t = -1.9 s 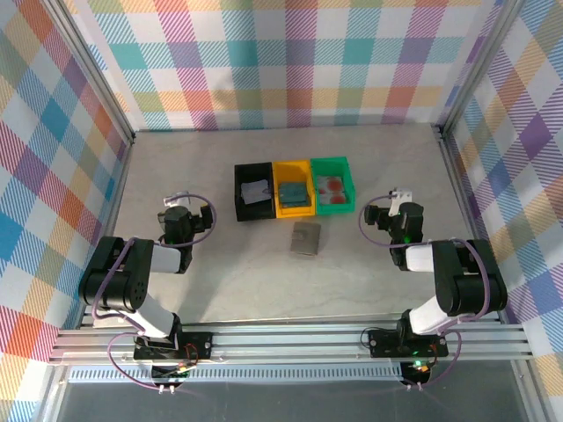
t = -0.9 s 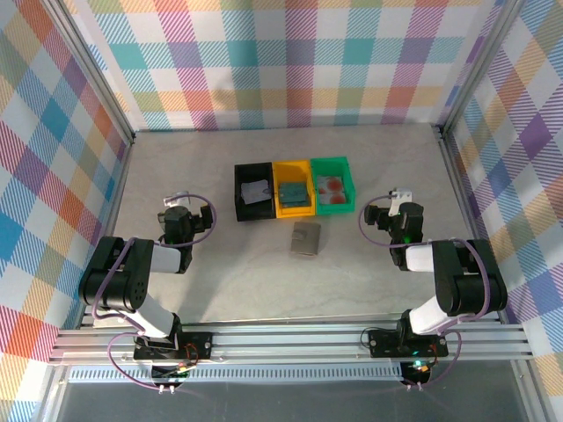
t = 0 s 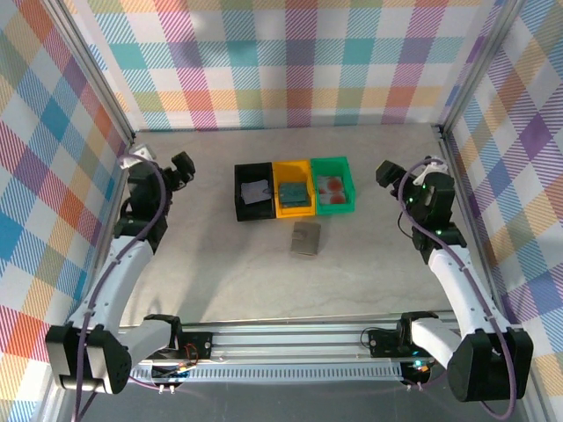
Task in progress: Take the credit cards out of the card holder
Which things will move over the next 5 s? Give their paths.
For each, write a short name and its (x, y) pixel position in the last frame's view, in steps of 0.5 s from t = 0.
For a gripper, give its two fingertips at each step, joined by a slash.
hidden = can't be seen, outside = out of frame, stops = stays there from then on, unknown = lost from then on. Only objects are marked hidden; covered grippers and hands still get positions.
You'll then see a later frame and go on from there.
robot's left gripper: (152, 173)/(181, 157) (192, 213)/(219, 198) (222, 233)/(253, 225) (259, 231)/(291, 230) (279, 232)/(310, 232) (282, 233)/(309, 234) (284, 233)/(307, 234) (287, 234)/(304, 235) (289, 234)/(301, 235) (293, 234)/(299, 234) (294, 234)/(295, 234)
robot's right gripper: (385, 164)/(410, 178) (337, 196)/(363, 204) (326, 220)/(351, 224) (333, 222)/(359, 225) (339, 225)/(364, 228) (337, 228)/(362, 230) (334, 233)/(358, 235) (333, 235)/(356, 237) (332, 234)/(355, 236) stops

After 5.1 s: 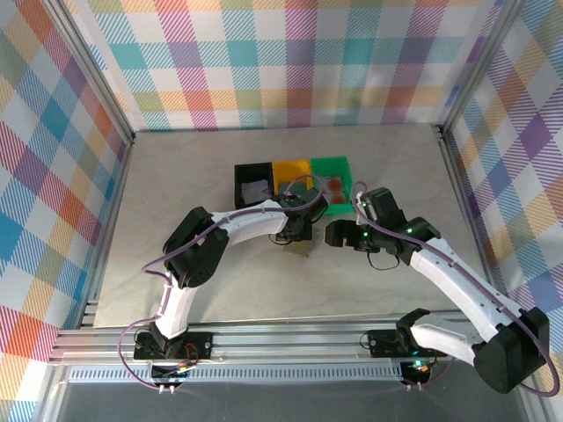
grey-brown card holder: (302, 241) (299, 245) (298, 246) (292, 247) (285, 249) stops
robot's left gripper: (294, 234)/(295, 234) (290, 240)/(290, 240) (287, 246)/(288, 246) (275, 245)/(275, 245) (264, 246)/(270, 245) (257, 250)/(269, 247) (263, 246)/(281, 241) (260, 249)/(279, 246) (258, 253)/(275, 251) (258, 251)/(267, 251) (263, 250)/(263, 250)
robot's right gripper: (328, 236)/(350, 239) (320, 243)/(337, 249) (314, 247)/(319, 251) (312, 239)/(320, 243) (305, 245)/(315, 248) stops

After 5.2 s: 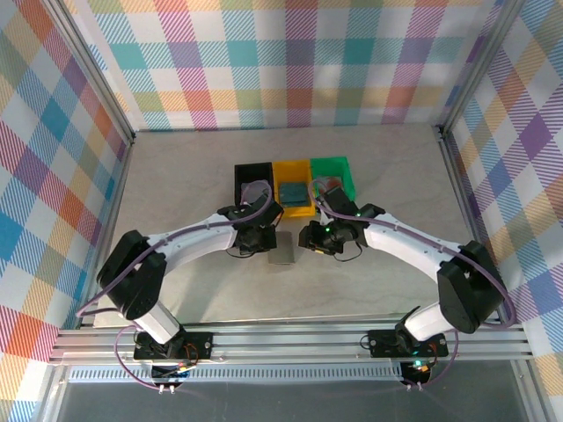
grey-brown card holder: (281, 248) (282, 246) (286, 245) (298, 247) (308, 249) (301, 251) (286, 257) stops
robot's left gripper: (264, 245)/(264, 245) (275, 236)/(275, 236) (279, 236)/(279, 236) (297, 233)/(297, 233) (290, 247)/(290, 247) (267, 255)/(267, 255) (249, 258)/(249, 258) (250, 254)/(250, 254) (250, 255)/(250, 255) stops
robot's right gripper: (301, 245)/(311, 248) (292, 246)/(302, 250) (296, 242)/(306, 245) (316, 235)/(323, 238) (327, 238)/(331, 240) (320, 245)/(326, 247) (311, 245)/(318, 248) (304, 254)/(309, 255) (304, 256)/(309, 257) (300, 253)/(302, 253) (289, 250)/(291, 251)

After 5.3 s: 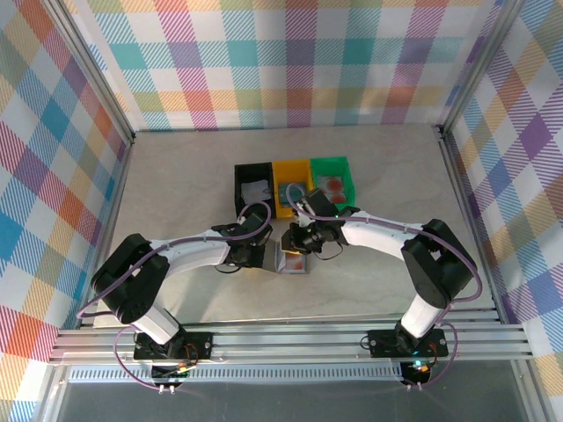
robot's left gripper: (252, 259)/(252, 259) (252, 259)/(252, 259) (251, 259)/(251, 259) (250, 259)/(251, 259) (237, 252)/(254, 253) (251, 252)/(269, 250) (258, 261)/(270, 258) (259, 265)/(267, 264) (260, 265)/(263, 265) stops

